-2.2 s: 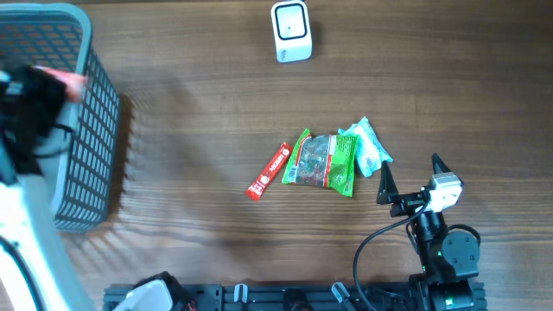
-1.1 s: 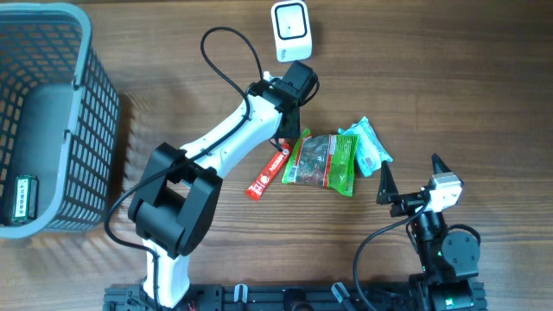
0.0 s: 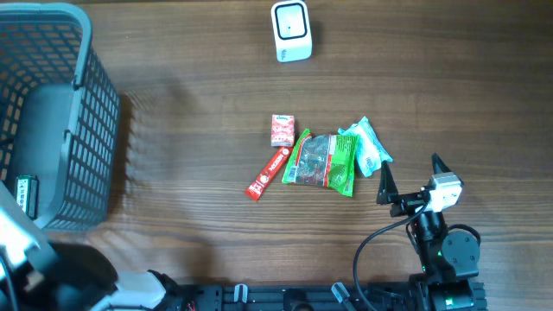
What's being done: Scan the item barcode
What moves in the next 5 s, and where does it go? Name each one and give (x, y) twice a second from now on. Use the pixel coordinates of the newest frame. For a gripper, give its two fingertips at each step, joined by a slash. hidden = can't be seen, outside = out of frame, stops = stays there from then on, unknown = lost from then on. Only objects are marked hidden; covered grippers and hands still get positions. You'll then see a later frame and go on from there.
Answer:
dark green gum pack: (25, 198) (25, 198) (25, 198) (24, 199) (16, 174) (5, 136) (155, 127) (239, 158) (248, 162) stops
left gripper: outside (38, 188)/(14, 188) (38, 191)/(14, 191) (36, 189)/(15, 188) outside outside (192, 121)/(175, 128) (243, 144)/(229, 147) (229, 133)/(213, 124) (204, 116)/(186, 95) (191, 107)/(172, 79)

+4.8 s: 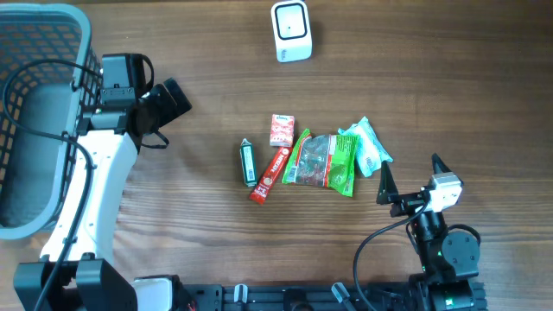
right gripper: (385, 162)/(435, 154) (385, 162)/(435, 154) (385, 162)/(435, 154) (385, 162)/(435, 154) (385, 162)/(435, 154) (383, 162)/(432, 154) (381, 150)/(397, 125) (371, 150)/(367, 117) (346, 168)/(344, 139) (353, 150)/(353, 123) (372, 147)/(372, 126)

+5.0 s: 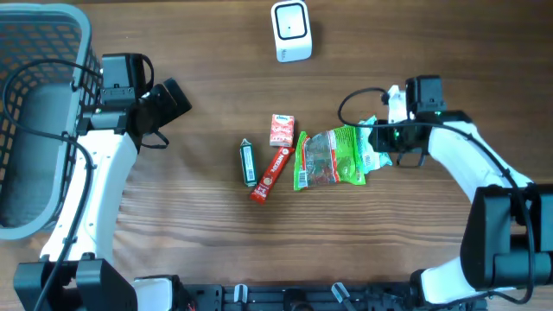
light blue wipes packet: (369, 145) (388, 143) (388, 143) (384, 144) (379, 146) (391, 133) (409, 82) (389, 66) (366, 51) (318, 19) (297, 4)
right gripper: (372, 147)/(372, 126) (391, 143)/(393, 131) (401, 141)/(404, 120) (398, 154)/(405, 124) (386, 152)/(391, 135) (396, 132)/(398, 124) (415, 87)/(416, 79) (396, 70)/(397, 62) (370, 51)/(372, 44) (313, 19)/(318, 15) (286, 4)/(293, 2)

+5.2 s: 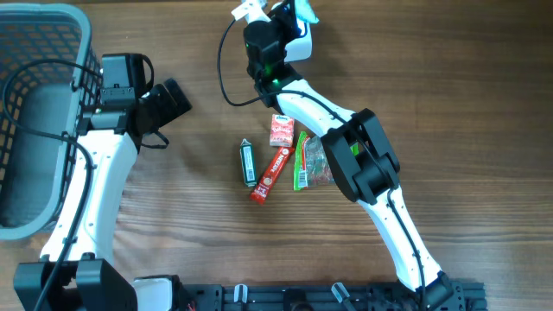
light blue wipes packet: (300, 5) (299, 5) (314, 18) (395, 86) (427, 113) (427, 113) (431, 123) (438, 139) (442, 149) stops
right gripper: (289, 6)/(295, 3) (287, 6)/(294, 3) (301, 20)/(307, 14) (374, 87)/(376, 64) (407, 114)/(409, 85) (414, 113)/(415, 85) (396, 120)/(398, 96) (361, 133)/(365, 113) (334, 153)/(337, 137) (339, 160)/(336, 142) (357, 149)/(352, 134)

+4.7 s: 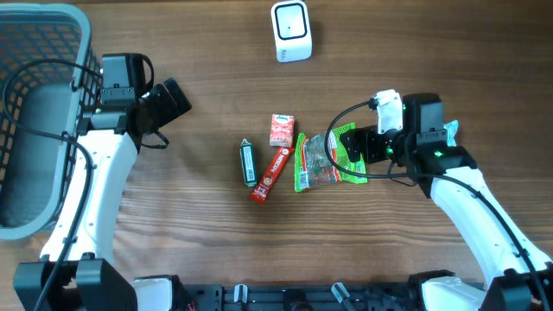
green snack bag: (329, 158) (322, 162) (320, 164) (341, 150) (353, 142) (351, 135) (360, 133) (363, 135) (341, 74) (316, 20) (300, 5)
right gripper: (347, 155)/(341, 136) (363, 144)/(359, 132) (345, 159)/(340, 147) (351, 156)/(347, 144) (360, 150)/(358, 139) (359, 145)/(357, 135) (366, 140)/(365, 131) (365, 140)/(364, 133) (347, 83)/(350, 75) (320, 28)/(326, 22) (297, 7)/(305, 4)

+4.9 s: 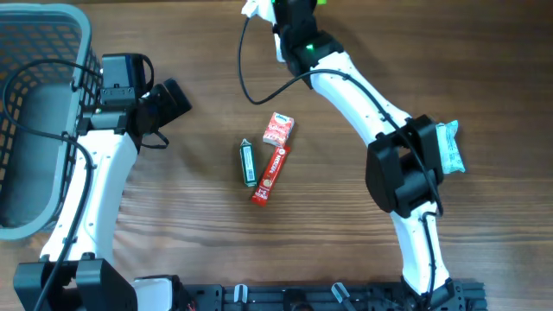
small pink tissue pack: (278, 130) (278, 130) (278, 130) (278, 130) (278, 130) (278, 130) (278, 130) (278, 130) (278, 130) hidden (343, 135)
green snack bag: (301, 3) (299, 13) (360, 84) (412, 145) (426, 155) (435, 143) stops
light blue wipes packet: (442, 149) (442, 149) (442, 149) (445, 149) (455, 150) stops
right gripper: (297, 5)/(305, 3) (297, 15)/(306, 11) (349, 72)/(350, 54) (390, 126)/(385, 97) (361, 152)/(360, 124) (256, 129)/(262, 107) (264, 132)/(270, 109) (271, 134)/(278, 111) (276, 136)/(284, 114) (309, 141)/(311, 120) (342, 145)/(334, 125)

